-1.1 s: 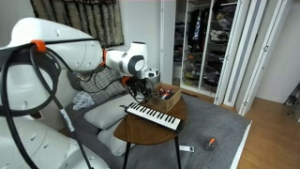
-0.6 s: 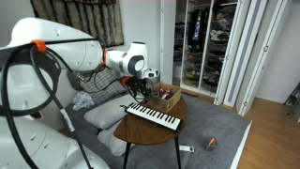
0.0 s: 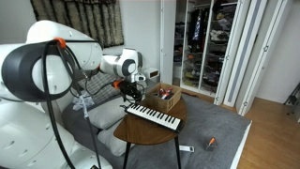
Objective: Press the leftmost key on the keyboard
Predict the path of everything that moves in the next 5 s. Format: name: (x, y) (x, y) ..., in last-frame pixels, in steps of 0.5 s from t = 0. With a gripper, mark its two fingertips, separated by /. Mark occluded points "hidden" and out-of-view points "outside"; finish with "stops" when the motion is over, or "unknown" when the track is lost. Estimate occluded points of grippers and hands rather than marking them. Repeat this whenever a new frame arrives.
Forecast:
gripper: (136, 106)/(126, 102) (132, 107)/(125, 104) (130, 107)/(128, 106) (129, 107)/(129, 107) (129, 108)/(129, 108) (129, 110)/(129, 110) (129, 110)/(129, 110) (129, 108)/(129, 108) (129, 103)/(129, 103) (131, 102)/(126, 101) (133, 100)/(123, 97)

